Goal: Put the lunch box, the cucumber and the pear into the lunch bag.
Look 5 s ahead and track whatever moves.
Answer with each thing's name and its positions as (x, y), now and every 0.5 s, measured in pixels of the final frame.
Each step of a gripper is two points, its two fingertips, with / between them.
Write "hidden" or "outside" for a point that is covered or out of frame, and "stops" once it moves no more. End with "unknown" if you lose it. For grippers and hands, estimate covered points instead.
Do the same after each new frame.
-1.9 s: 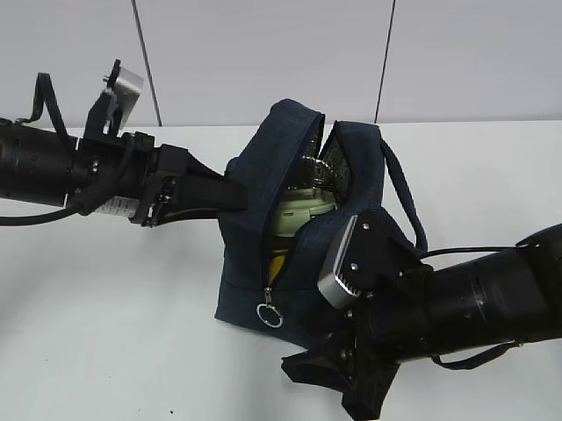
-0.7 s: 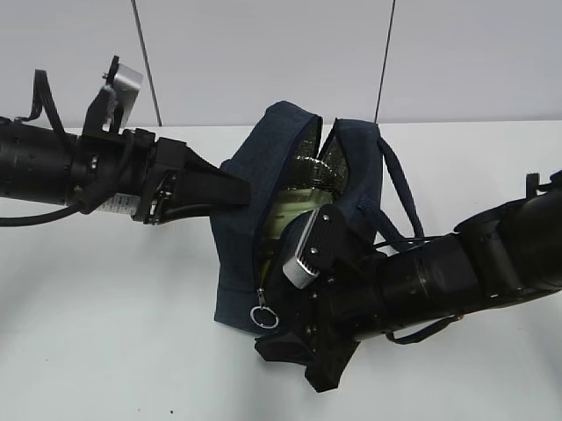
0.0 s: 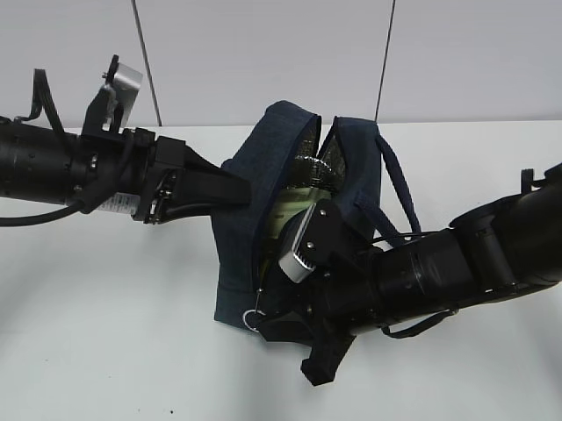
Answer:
robot's left gripper: (240, 201)/(249, 194) (241, 201)/(249, 194) (241, 201)/(249, 194) (241, 201)/(249, 194) (241, 201)/(249, 194) (241, 201)/(250, 193) (239, 205)/(252, 194) (238, 209)/(251, 199) (237, 214)/(249, 205) (242, 216)/(242, 216) (242, 217)/(242, 217)
robot's right gripper: (261, 329)/(261, 328) (260, 330)/(261, 327) (257, 335)/(262, 322) (253, 329)/(256, 321) (253, 336)/(253, 336) (253, 314)/(253, 314) (257, 274)/(258, 274) (266, 221)/(266, 220) (274, 178)/(275, 177) (286, 149)/(287, 148) (290, 124)/(290, 124)

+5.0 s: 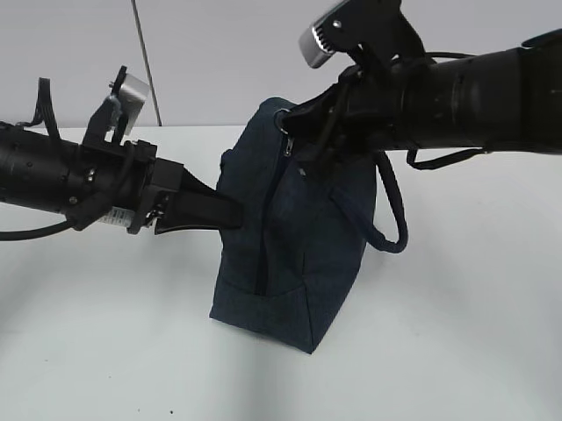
dark blue lunch bag: (296, 225) (296, 226) (296, 227) (296, 228) (296, 228) (295, 228) (295, 229) (297, 229) (302, 227) (290, 221) (281, 219)
robot's left gripper: (242, 217)/(242, 217) (241, 219)/(241, 219) (242, 220)/(242, 220) (242, 221)/(242, 221) (227, 195)/(242, 175) (224, 77)/(243, 57) (274, 108)/(296, 102) (293, 120)/(295, 119) (306, 113)/(308, 112) (304, 99)/(305, 98) (301, 95)/(303, 95)
robot's right gripper: (290, 122)/(290, 122) (327, 99)/(327, 99) (339, 94)/(340, 94) (338, 93)/(338, 92) (334, 92)/(334, 92) (333, 92)/(333, 92) (332, 92)/(332, 91) (332, 92)/(332, 92) (340, 106)/(341, 106) (334, 134)/(335, 134) (323, 134)/(340, 132)

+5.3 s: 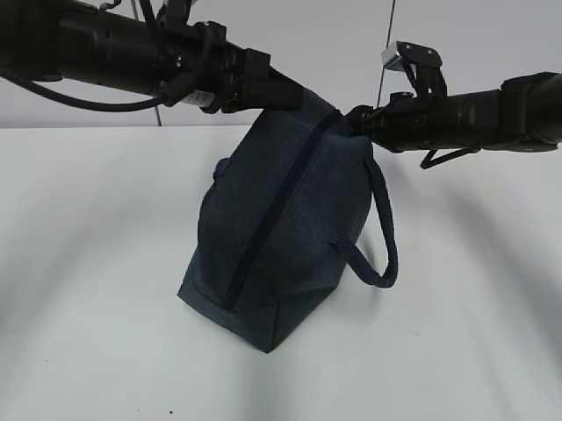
robot's left gripper: (301, 95)/(302, 95) (282, 106)/(287, 105) (257, 45)/(276, 45) (173, 40)/(194, 43) (7, 40)/(34, 43) outside stops
robot's right gripper: (325, 132)/(350, 130) (336, 90)/(362, 84) (381, 99)/(410, 91) (500, 77)/(543, 67) outside outside stops

